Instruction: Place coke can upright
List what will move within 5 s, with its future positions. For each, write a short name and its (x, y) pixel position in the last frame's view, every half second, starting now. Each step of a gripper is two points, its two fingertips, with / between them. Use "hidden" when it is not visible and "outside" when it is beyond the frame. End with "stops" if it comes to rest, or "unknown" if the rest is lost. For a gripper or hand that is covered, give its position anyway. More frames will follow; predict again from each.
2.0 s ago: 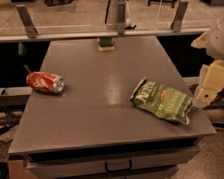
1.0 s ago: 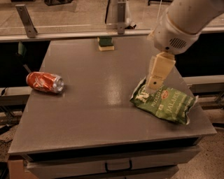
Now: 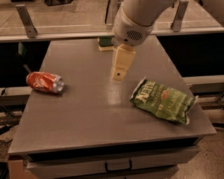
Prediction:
red coke can: (45, 83) (45, 83) (45, 83) (45, 83) (45, 83) (45, 83) (45, 83) (49, 78) (52, 65) (54, 50) (54, 42)
robot gripper: (116, 81)/(115, 32) (83, 76)/(87, 32) (55, 74)/(62, 32) (38, 76)/(50, 35) (26, 81)/(42, 42) (29, 87)/(47, 52) (31, 93)/(52, 63) (40, 89)/(50, 70) (43, 75)/(53, 56) (44, 58)/(55, 40) (43, 48)/(54, 30)

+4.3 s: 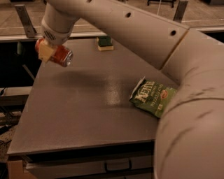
red coke can: (54, 53) (54, 45) (54, 36) (54, 33) (55, 38) (57, 48) (60, 54) (65, 57) (69, 57) (71, 57) (73, 57)
robot gripper: (44, 61)/(55, 44) (43, 52)/(54, 33) (42, 42)/(54, 23) (41, 37)/(53, 18) (42, 43)/(54, 24) (45, 52)/(57, 35) (49, 57)/(61, 42) (55, 59)/(67, 45) (58, 59)/(71, 46) (64, 60)/(78, 44) (76, 63)/(96, 39)

